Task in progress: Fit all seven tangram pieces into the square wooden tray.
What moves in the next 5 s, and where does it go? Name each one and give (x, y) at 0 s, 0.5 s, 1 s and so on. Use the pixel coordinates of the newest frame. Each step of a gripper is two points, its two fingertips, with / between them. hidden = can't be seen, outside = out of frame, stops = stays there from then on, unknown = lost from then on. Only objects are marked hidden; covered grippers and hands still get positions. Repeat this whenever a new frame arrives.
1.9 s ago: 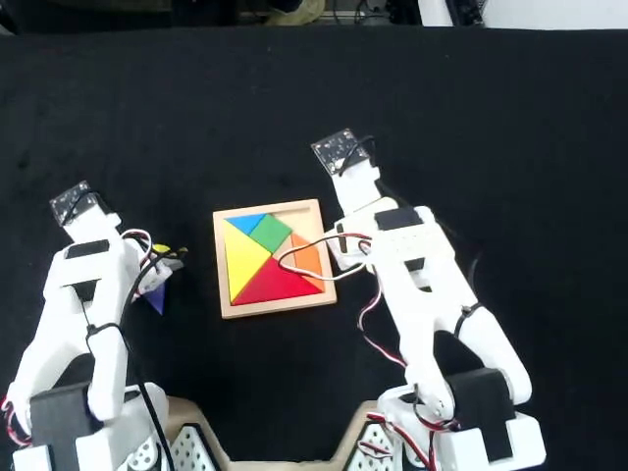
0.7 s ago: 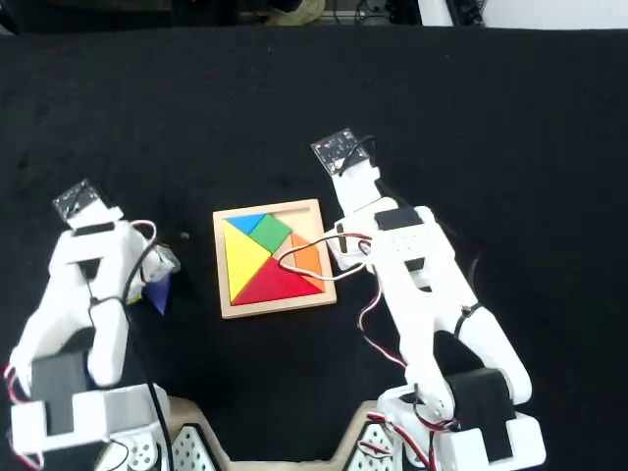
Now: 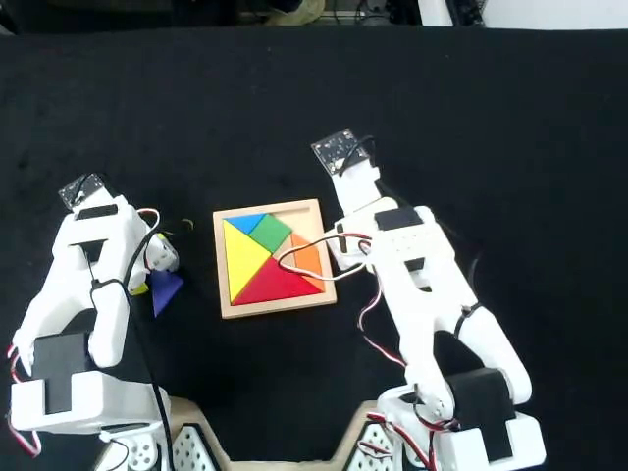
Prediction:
purple triangle tangram piece: (164, 288) (164, 288) (165, 288) (166, 288) (168, 287) (169, 282) (167, 274) hidden (306, 219) (311, 218) (311, 217)
left gripper: (174, 269)/(144, 289) (185, 267)/(138, 291) (198, 275)/(146, 291) (198, 279)/(151, 290) (196, 280)/(154, 289) (194, 276)/(156, 286) (219, 252)/(184, 267) (287, 221)/(255, 240) (323, 206)/(292, 228) (313, 207)/(283, 230) (243, 221)/(214, 245)
right gripper: (349, 249)/(361, 245) (349, 249)/(361, 245) (349, 249)/(361, 245) (349, 249)/(361, 245) (349, 249)/(361, 245) (349, 249)/(361, 245) (367, 243)/(378, 239) (407, 230)/(419, 229) (428, 227)/(440, 227) (421, 226)/(432, 225) (389, 221)/(401, 220)

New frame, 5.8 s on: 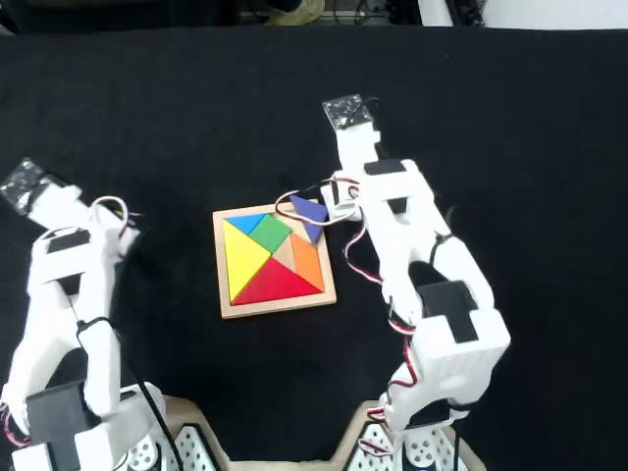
purple triangle tangram piece: (312, 215) (303, 219) (297, 222) stops
left gripper: (130, 244)/(104, 269) (140, 241)/(114, 264) (138, 223)/(111, 243) (116, 186)/(88, 198) (116, 189)/(93, 197) (122, 201)/(105, 206) (147, 243)/(129, 250) (163, 308)/(140, 312) (162, 313)/(139, 317) stops
right gripper: (339, 213)/(350, 210) (327, 214)/(339, 211) (339, 206)/(351, 203) (385, 185)/(399, 182) (403, 187)/(414, 185) (413, 194)/(421, 194) (403, 251)/(412, 250) (406, 317)/(416, 315) stops

